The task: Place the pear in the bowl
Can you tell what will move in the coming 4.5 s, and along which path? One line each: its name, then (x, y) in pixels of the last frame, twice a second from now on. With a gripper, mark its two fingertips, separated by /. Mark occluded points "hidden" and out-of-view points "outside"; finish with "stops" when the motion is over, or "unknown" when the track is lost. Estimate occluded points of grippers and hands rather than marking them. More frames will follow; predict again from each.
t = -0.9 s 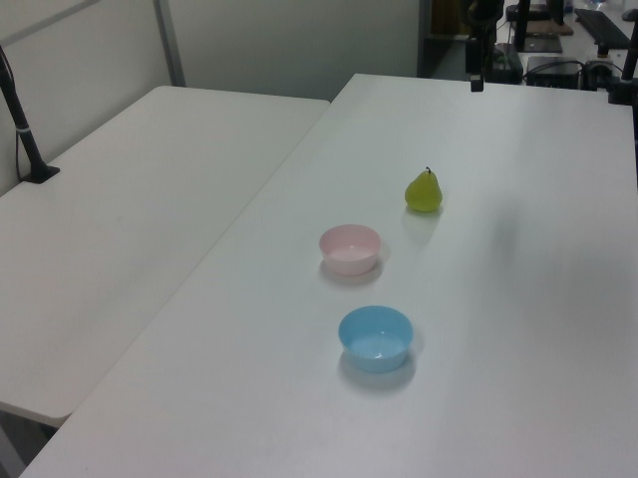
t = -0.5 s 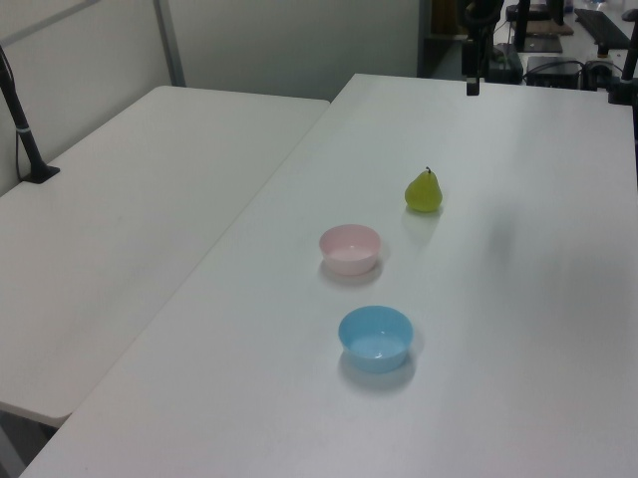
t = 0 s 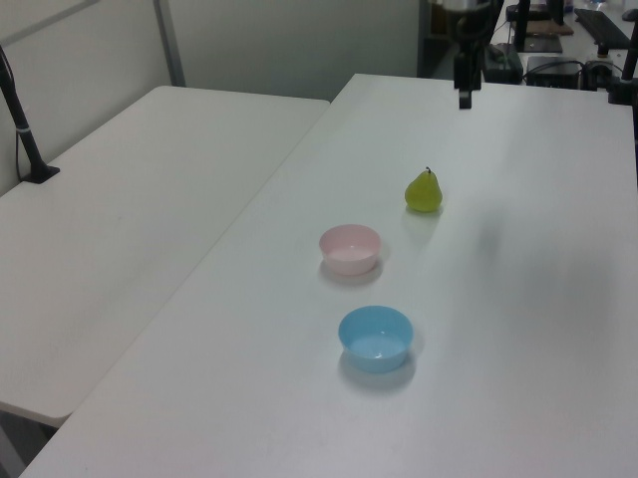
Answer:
green pear: (424, 193) (424, 193) (424, 194) (422, 185) (413, 162) (383, 177) (356, 218) (348, 238) (344, 242) (344, 243)
gripper: (474, 94)/(464, 111) (441, 151)/(432, 171) (427, 187)/(419, 210) (424, 187)/(417, 205) (420, 153)/(411, 170) (383, 172)/(373, 189) (361, 212)/(349, 231) (352, 232)/(340, 253) (349, 219)/(333, 245) (390, 142)/(372, 164)

